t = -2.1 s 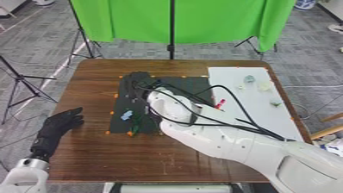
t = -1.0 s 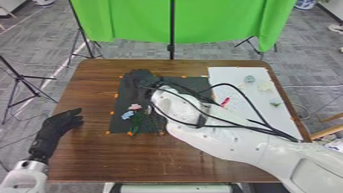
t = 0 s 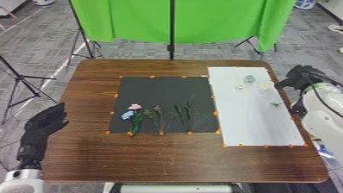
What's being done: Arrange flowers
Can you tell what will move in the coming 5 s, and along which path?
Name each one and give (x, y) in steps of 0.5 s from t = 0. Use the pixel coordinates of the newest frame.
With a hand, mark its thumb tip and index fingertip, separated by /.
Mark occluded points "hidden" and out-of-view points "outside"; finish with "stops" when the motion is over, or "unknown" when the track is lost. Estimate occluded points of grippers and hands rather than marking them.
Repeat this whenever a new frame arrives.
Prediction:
white rosebud: (275, 102) hidden (275, 82) (187, 73) (163, 81) (156, 93) (148, 105) stops
left robot hand: (69, 122)/(64, 103) (72, 122)/(70, 105) (73, 122)/(71, 106) (76, 122)/(74, 106) (77, 121)/(76, 105) (78, 121)/(78, 104) (79, 120)/(79, 103) (79, 120)/(79, 104) stops
right robot hand: (275, 86)/(287, 76) (266, 108)/(273, 98) (271, 85)/(278, 78) (185, 76)/(187, 67) (163, 84)/(162, 75) (156, 97)/(154, 88) (150, 109)/(145, 101) (154, 103)/(148, 93) (159, 96)/(151, 85) (193, 76)/(195, 65) (223, 76)/(230, 66)

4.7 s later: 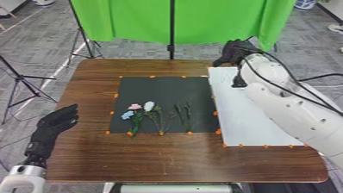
small cream flower head: (240, 87) (240, 87) hidden (239, 81) (192, 73) (170, 89) (164, 102) (163, 110) (163, 116) stops
right robot hand: (214, 65)/(223, 54) (228, 84)/(235, 73) (236, 92)/(238, 83) (236, 82)/(239, 75) (193, 75)/(194, 67) (172, 91)/(172, 83) (166, 103)/(166, 96) (167, 106)/(165, 99) (168, 106)/(166, 97) (209, 67)/(218, 56) (242, 74)/(254, 63)

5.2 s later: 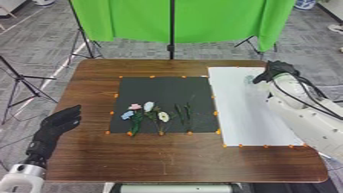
large cream flower head: (264, 86) (264, 86) (254, 63) (205, 76) (182, 90) (181, 96) (184, 98) (187, 102) stops
right robot hand: (254, 82)/(265, 71) (261, 88)/(265, 80) (252, 63)/(257, 55) (208, 77)/(205, 71) (187, 93)/(181, 87) (187, 100)/(180, 92) (190, 101)/(181, 93) (193, 96)/(184, 89) (224, 65)/(218, 58) (244, 76)/(251, 67) (243, 85)/(246, 77)

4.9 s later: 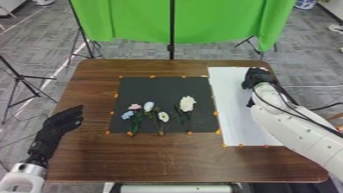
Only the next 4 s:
grey-green flower head: hidden hidden (224, 75) (202, 107) (198, 113) (194, 115) stops
right robot hand: (243, 86)/(246, 78) (239, 79)/(243, 71) (223, 76)/(225, 68) (201, 107)/(204, 100) (196, 111)/(200, 105) (196, 113)/(199, 105) (209, 111)/(209, 101) (222, 109)/(220, 96) (233, 108)/(228, 93)

